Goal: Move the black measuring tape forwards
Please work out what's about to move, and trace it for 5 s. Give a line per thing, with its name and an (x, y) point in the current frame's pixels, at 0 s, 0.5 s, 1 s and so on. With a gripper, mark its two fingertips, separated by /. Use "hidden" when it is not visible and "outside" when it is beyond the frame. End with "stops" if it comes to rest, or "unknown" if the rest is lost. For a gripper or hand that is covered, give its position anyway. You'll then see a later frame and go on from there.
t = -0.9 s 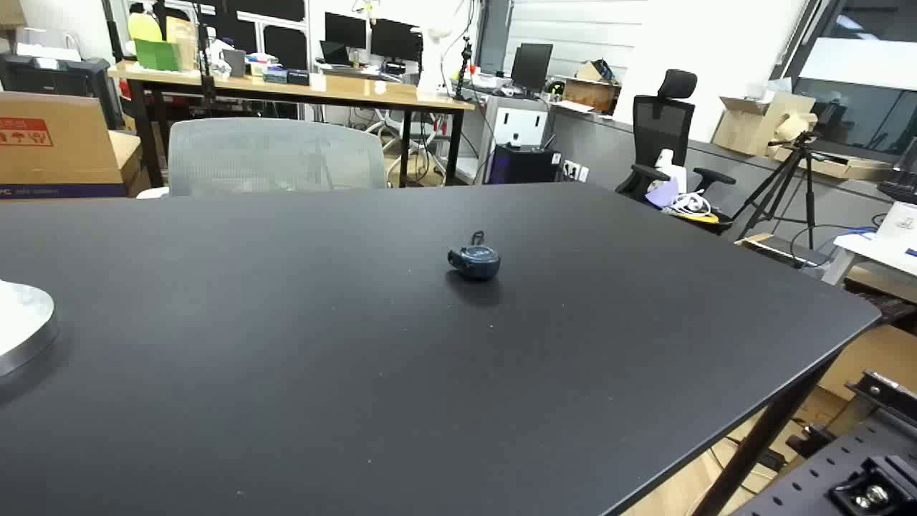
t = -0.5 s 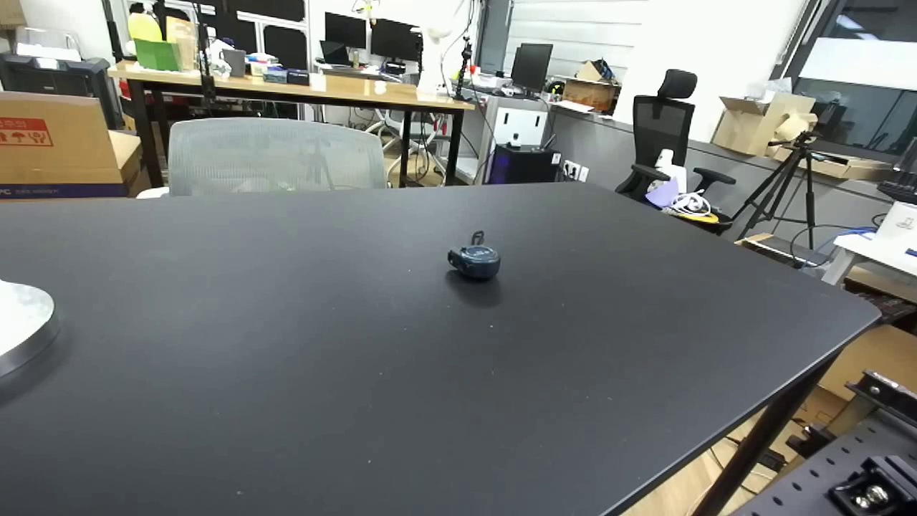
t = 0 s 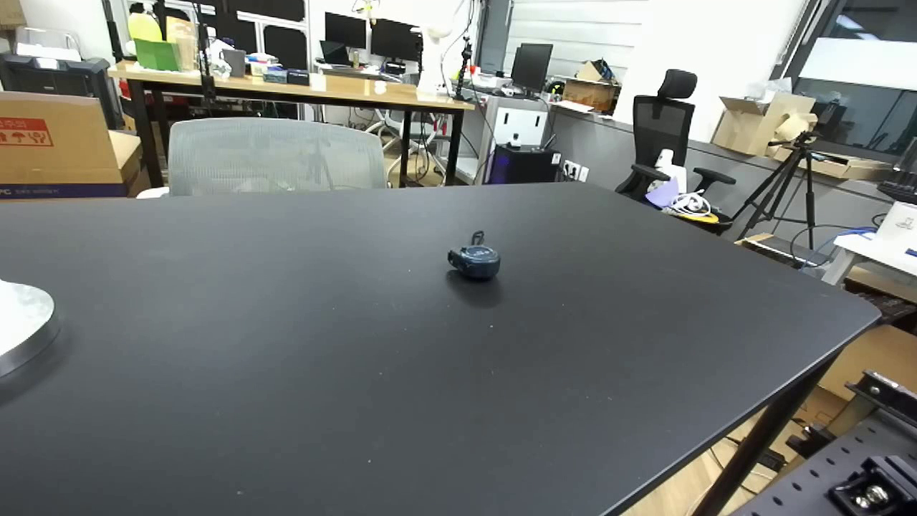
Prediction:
gripper: outside outside (578, 39)/(525, 45) (572, 48)/(519, 55) (542, 112)/(491, 113) (515, 159)/(468, 163) (504, 200)/(458, 207) (508, 234)/(462, 243) (505, 245)/(459, 255) (496, 258)/(463, 265) (495, 254)/(463, 262)

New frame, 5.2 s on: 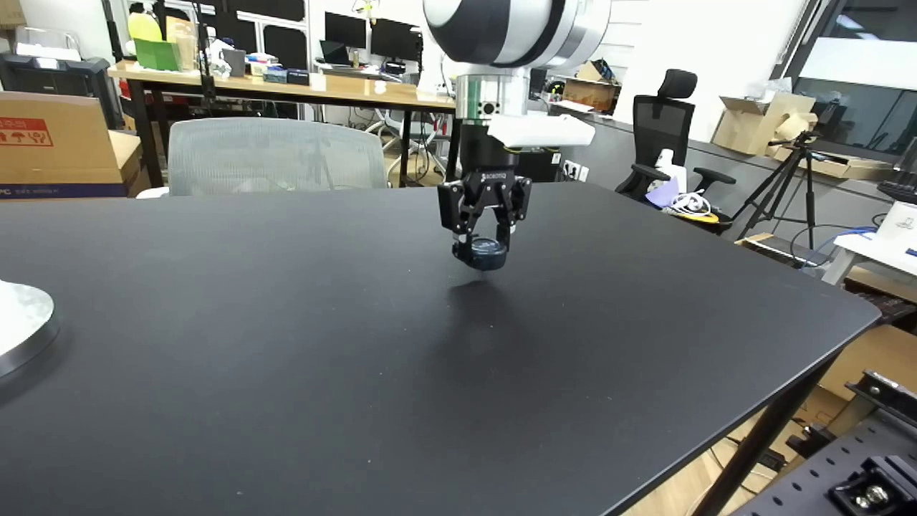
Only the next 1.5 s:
black measuring tape: (483, 254) (503, 270) (510, 304) (507, 309)
gripper: (500, 251)/(467, 258) (522, 265)/(486, 276) (528, 297)/(491, 309) (532, 295)/(480, 309)

